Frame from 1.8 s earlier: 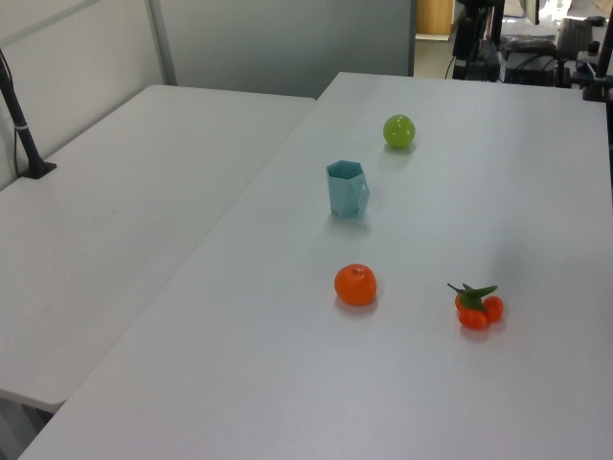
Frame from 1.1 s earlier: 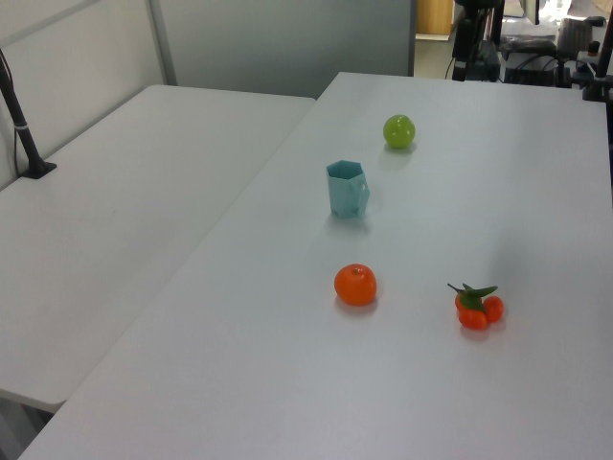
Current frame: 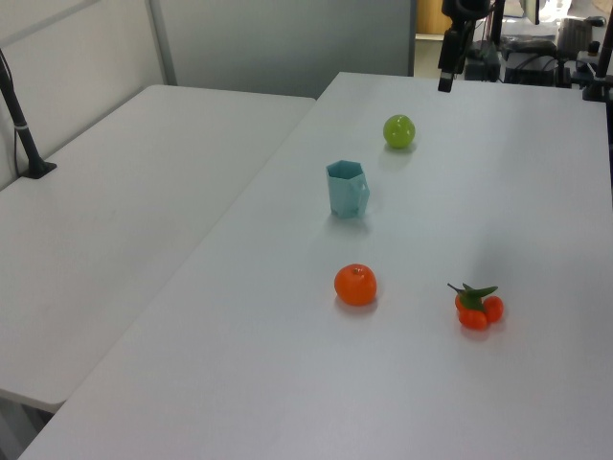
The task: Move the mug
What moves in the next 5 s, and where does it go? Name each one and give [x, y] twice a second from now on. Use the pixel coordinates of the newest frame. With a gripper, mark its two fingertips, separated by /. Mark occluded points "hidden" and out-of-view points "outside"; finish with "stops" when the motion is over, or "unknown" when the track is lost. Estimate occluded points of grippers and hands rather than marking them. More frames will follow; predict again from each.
teal hexagonal mug: [347, 189] [347, 189] [347, 189] [347, 189] [347, 189] [347, 189] [347, 189] [347, 189] [344, 189] [339, 181] [343, 150]
gripper: [455, 73]/[444, 90] [428, 91]/[408, 106] [407, 115]/[385, 128] [389, 143]/[362, 157] [381, 166]/[354, 180] [375, 184]/[352, 199] [371, 195]/[353, 208] [369, 201]/[356, 210] [364, 202]/[358, 206] [363, 200]/[357, 204] [362, 166]/[355, 170]

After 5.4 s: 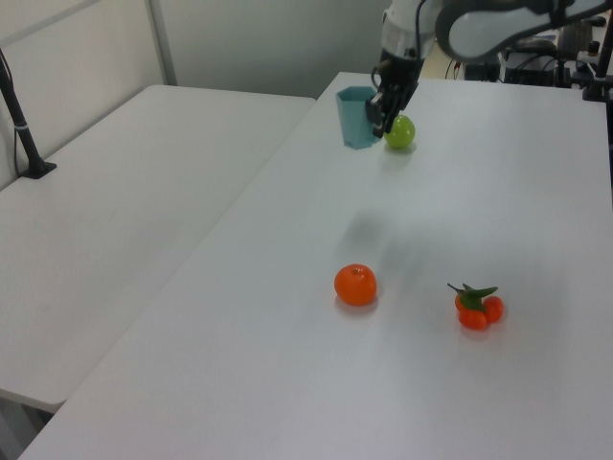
teal hexagonal mug: [359, 117] [416, 96] [474, 130] [489, 161] [482, 174] [475, 185] [474, 190] stops
gripper: [384, 132]/[377, 136] [447, 102]/[443, 107] [507, 129]/[506, 135] [525, 163]/[525, 168] [511, 176]/[511, 182] [503, 191]/[503, 196] [502, 192]/[502, 198] [505, 194]/[505, 205] [505, 165]/[503, 186] [502, 84]/[493, 102] [508, 55]/[494, 70]

